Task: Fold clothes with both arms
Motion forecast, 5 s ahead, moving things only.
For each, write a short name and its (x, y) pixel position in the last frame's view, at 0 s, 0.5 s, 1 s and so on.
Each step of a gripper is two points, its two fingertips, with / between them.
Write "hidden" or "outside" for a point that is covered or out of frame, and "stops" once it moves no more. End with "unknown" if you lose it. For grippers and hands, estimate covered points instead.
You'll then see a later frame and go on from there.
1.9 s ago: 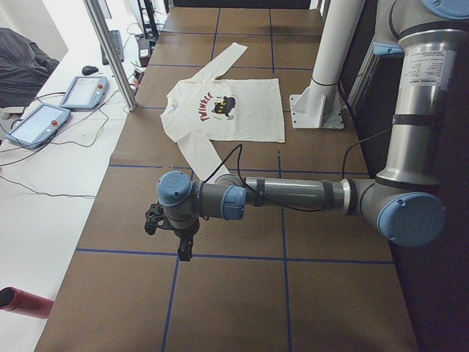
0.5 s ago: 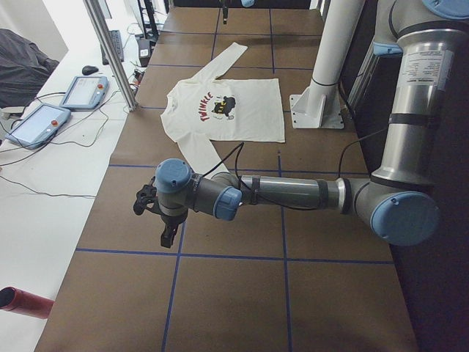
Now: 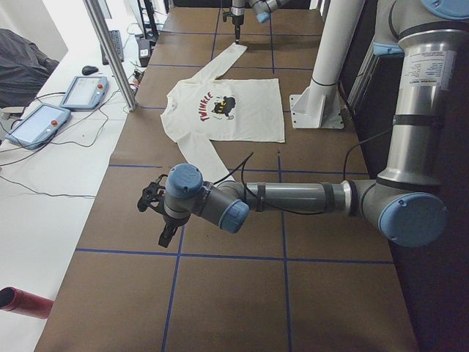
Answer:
robot's left gripper: (167, 242)/(179, 218) (169, 244)/(181, 221) (168, 244)/(181, 221) (168, 246)/(181, 222) (168, 246)/(181, 223) (168, 249)/(182, 226) (169, 253)/(182, 229) (168, 256)/(181, 233) (168, 258)/(181, 234) (169, 246)/(178, 223) (192, 224)/(194, 203)
robot's right gripper: (237, 45)/(237, 39) (240, 48)/(240, 42) (240, 49)/(240, 45) (239, 48)/(239, 48) (228, 48)/(228, 48) (201, 53)/(201, 53) (182, 71)/(182, 71) (195, 97)/(195, 97) (205, 110)/(203, 107) (203, 105)/(204, 99) (203, 81)/(205, 72)

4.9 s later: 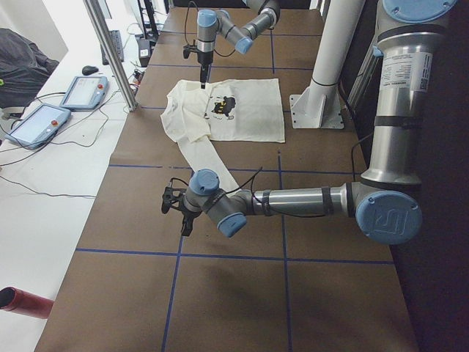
cream long-sleeve shirt with cat print: (218, 123) (218, 123) (218, 123) (218, 123) (218, 123) (218, 121) (218, 119) (219, 117) (220, 113) (222, 110) (222, 109)
robot's left gripper: (185, 230)/(188, 209) (215, 207)/(213, 188) (230, 205)/(224, 188) (233, 212)/(227, 195) (233, 210)/(228, 198) (230, 201)/(230, 200) (229, 185)/(229, 184) (212, 140)/(212, 140) (203, 79)/(203, 79) (204, 70)/(203, 69) (210, 79)/(207, 68)
robot's right gripper: (203, 88)/(205, 80) (205, 60)/(206, 53) (210, 49)/(210, 41) (211, 48)/(211, 41) (211, 48)/(212, 41) (212, 48)/(212, 41) (213, 48)/(213, 41) (220, 45)/(220, 38) stops

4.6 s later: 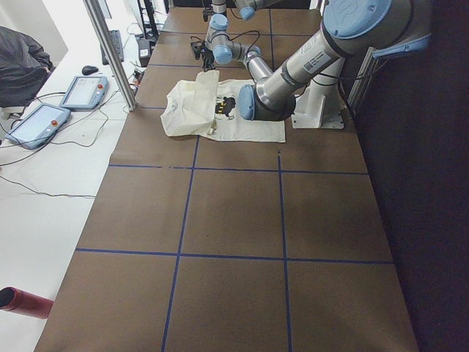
robot's left gripper: (206, 72)/(204, 69) (210, 82)/(208, 69) (217, 98)/(217, 85) (229, 116)/(231, 102) (232, 118)/(234, 104) (232, 117)/(235, 103) (232, 115)/(235, 100) (232, 114)/(234, 99) (232, 113)/(234, 99) (233, 114)/(235, 100) (254, 127)/(252, 113)
robot's right gripper: (223, 44)/(223, 36) (221, 44)/(221, 36) (227, 54)/(229, 47) (252, 71)/(254, 64) (268, 81)/(269, 74) (271, 84)/(272, 76) (271, 85)/(272, 76) (273, 85)/(273, 78) stops

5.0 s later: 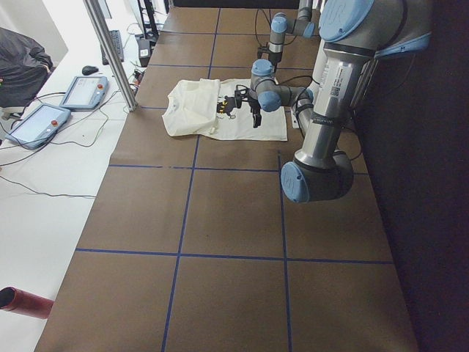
cream long-sleeve shirt with cat print: (224, 109) (224, 109) (224, 109) (224, 109) (224, 110) (226, 109) (235, 108) (245, 107) (239, 109) (232, 112) (226, 113)
robot's left gripper: (255, 127)/(252, 113) (278, 135)/(273, 124) (284, 142)/(278, 132) (285, 143)/(280, 135) (284, 142)/(281, 138) (284, 136)/(283, 135) (290, 122)/(290, 122) (308, 111)/(308, 110) (295, 109)/(295, 108) (268, 114)/(268, 114) (240, 119)/(240, 118)
robot's right gripper: (272, 81)/(272, 81) (271, 83)/(271, 82) (269, 82)/(269, 82) (268, 82)/(268, 82) (268, 82)/(268, 81) (268, 81)/(268, 81) (274, 70)/(274, 70) (286, 58)/(286, 58) (276, 62)/(276, 61) (246, 59)/(246, 59) (226, 59)/(226, 59)

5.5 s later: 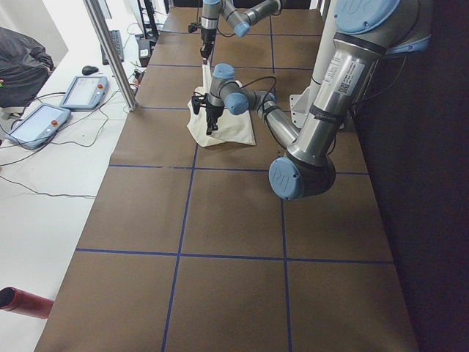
cream long-sleeve shirt with cat print: (221, 114) (220, 114) (220, 114) (220, 115) (220, 115) (220, 115) (220, 115) (223, 113) (228, 108) (238, 102) (248, 97)
robot's left gripper: (210, 133)/(210, 133) (201, 137)/(201, 137) (200, 132)/(200, 131) (201, 136)/(199, 127) (202, 133)/(200, 119) (205, 131)/(202, 117) (205, 132)/(202, 118) (206, 133)/(203, 120) (207, 134)/(204, 120) (208, 133)/(206, 119) (215, 131)/(213, 118)
robot's right gripper: (206, 64)/(206, 64) (197, 69)/(198, 69) (199, 74)/(199, 73) (201, 75)/(204, 72) (225, 75)/(228, 69) (235, 82)/(238, 75) (233, 86)/(235, 79) (234, 85)/(234, 85) (243, 80)/(243, 80) (277, 72)/(277, 72) (286, 72)/(286, 69)

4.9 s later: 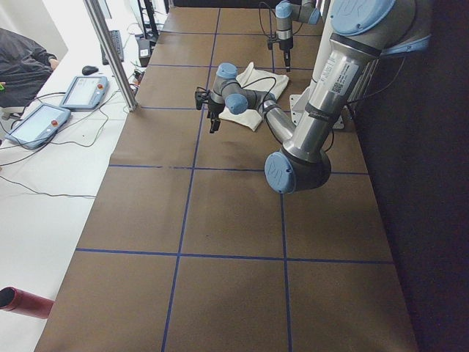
cream long-sleeve shirt with cat print: (248, 97) (248, 97) (248, 97) (248, 97) (246, 100) (241, 106) (231, 110) (222, 113) stops
robot's left gripper: (211, 133)/(209, 119) (240, 127)/(235, 114) (253, 131)/(247, 119) (252, 128)/(249, 124) (250, 125)/(250, 124) (226, 131)/(226, 131) (190, 128)/(190, 127) (176, 122)/(175, 121) (173, 129)/(173, 116) (192, 118)/(193, 103) (204, 115)/(205, 99)
robot's right gripper: (288, 72)/(288, 69) (271, 71)/(271, 67) (263, 68)/(263, 65) (260, 67)/(261, 64) (259, 66)/(260, 63) (258, 66)/(259, 63) (255, 66)/(256, 62) (254, 66)/(256, 63) (252, 72)/(254, 68) (251, 85)/(251, 76) (256, 101)/(255, 90)

